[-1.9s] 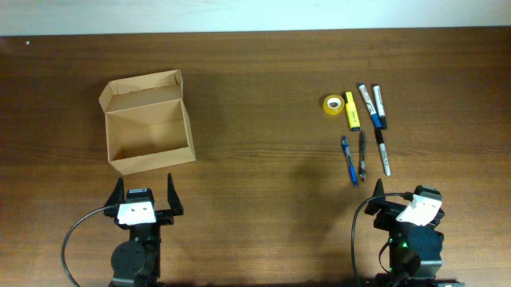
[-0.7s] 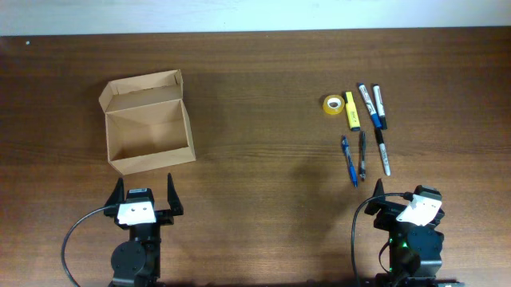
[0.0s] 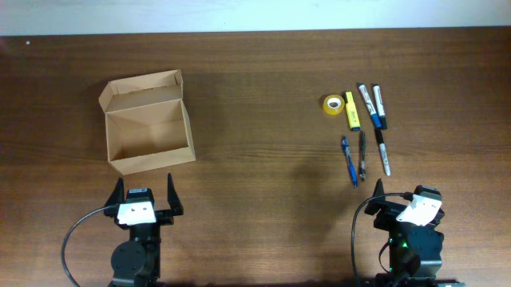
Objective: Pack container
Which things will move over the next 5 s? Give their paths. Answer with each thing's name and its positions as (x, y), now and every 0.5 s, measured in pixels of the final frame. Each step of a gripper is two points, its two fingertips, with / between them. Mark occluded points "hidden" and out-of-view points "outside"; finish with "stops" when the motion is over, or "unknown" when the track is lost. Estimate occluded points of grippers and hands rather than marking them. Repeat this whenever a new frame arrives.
open cardboard box: (148, 122) (148, 122) (148, 122) (148, 122) (148, 122) (148, 122) (148, 129) (184, 89) (232, 89) (242, 103) (251, 113)
robot's left gripper: (123, 180)/(168, 174) (134, 175)/(178, 175) (143, 174)/(185, 172) (146, 104)/(191, 103) (170, 116)/(198, 109) (179, 133)/(198, 125) (192, 136)/(192, 136) (234, 103)/(234, 103) (278, 110)/(278, 110) (288, 121)/(288, 121) (278, 127)/(300, 124)

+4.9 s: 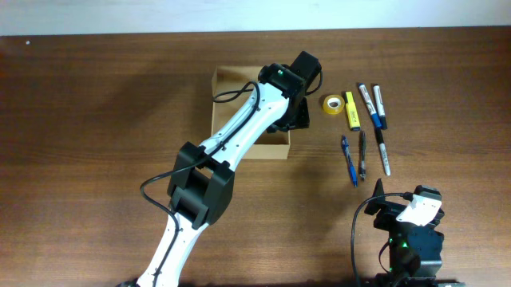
robot's left gripper: (279, 127)/(299, 124) (268, 105)/(294, 104) (212, 63)/(242, 61) (50, 60)/(101, 39) (51, 104)/(95, 85) (61, 119)/(104, 103) stops
robot's right gripper: (380, 181)/(421, 191) (380, 181)/(421, 191) (380, 181)/(421, 191) (374, 182)/(415, 189) (371, 156)/(417, 151) (329, 89)/(361, 86) (303, 108)/(334, 100) (308, 98)/(344, 90) (313, 103)/(346, 100) (308, 110)/(339, 107) (306, 108)/(337, 105)

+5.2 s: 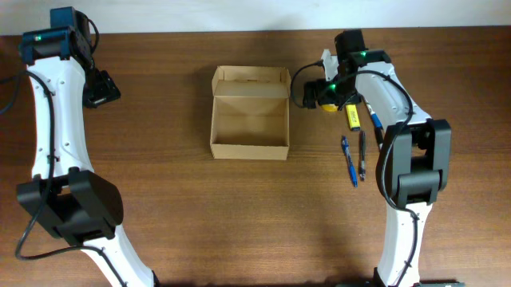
yellow tape roll: (330, 102) (331, 102) (332, 103) (339, 108) (345, 112) (343, 112) (342, 91) (306, 101) (271, 110) (261, 123) (263, 136)
robot's right gripper: (305, 102)/(335, 99) (304, 94)/(335, 91) (300, 105)/(330, 102) (316, 109)/(341, 107) (329, 111)/(343, 111) (336, 111)/(337, 111) (337, 86)/(337, 86) (315, 76)/(315, 75) (258, 99)/(258, 99) (248, 124)/(248, 124) (250, 136)/(270, 122)

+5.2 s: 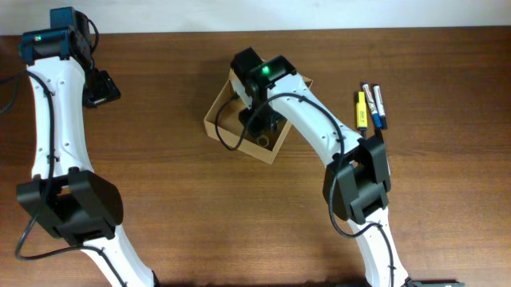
yellow highlighter: (362, 111) hidden (362, 111) (362, 111) (361, 111) (358, 110) (300, 70) (254, 99) (246, 114) (245, 123) (245, 124)
robot's right gripper: (253, 133)/(269, 122) (293, 65)/(297, 64) (366, 79)/(370, 80) (356, 110)/(370, 112) (352, 120)/(366, 121) (355, 117)/(357, 117) (304, 71)/(305, 71) (259, 112)/(260, 110) (260, 141)/(263, 136) (256, 116)/(267, 104) (353, 50)/(373, 45)

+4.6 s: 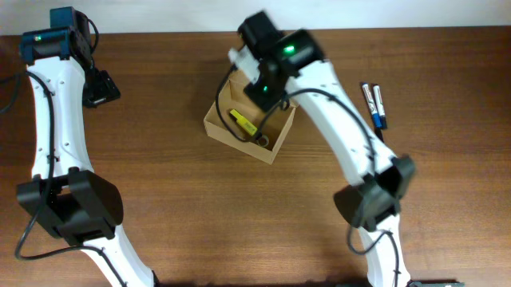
white marker with blue cap: (371, 104) (371, 104) (371, 104) (378, 103) (391, 101) (410, 99) (416, 98) (421, 98) (423, 97) (422, 97) (409, 88)
white marker with black cap: (380, 106) (380, 106) (380, 106) (387, 105) (393, 104) (422, 100) (427, 99) (433, 98) stops
robot's right gripper: (258, 100)/(271, 87) (370, 60)/(390, 58) (360, 97)/(376, 95) (356, 106)/(371, 105) (359, 106)/(374, 104) (373, 98)/(388, 97) (396, 97)/(412, 98) (415, 81)/(431, 82) (420, 93)/(436, 95) (413, 104)/(428, 106) (414, 107)/(415, 107)

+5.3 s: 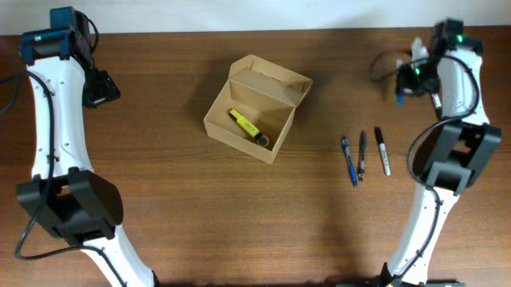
white marker with blue cap: (400, 81) hidden (257, 90) (261, 125) stops
robot's right gripper: (396, 87)/(397, 87) (324, 52)/(324, 52) (264, 101)/(264, 101) (269, 134)/(272, 131) (258, 108)/(272, 97) (346, 42)/(371, 33) (425, 63)/(449, 64) (424, 96)/(445, 99) (435, 94)/(457, 97) (430, 104)/(443, 106) (414, 106)/(414, 106)

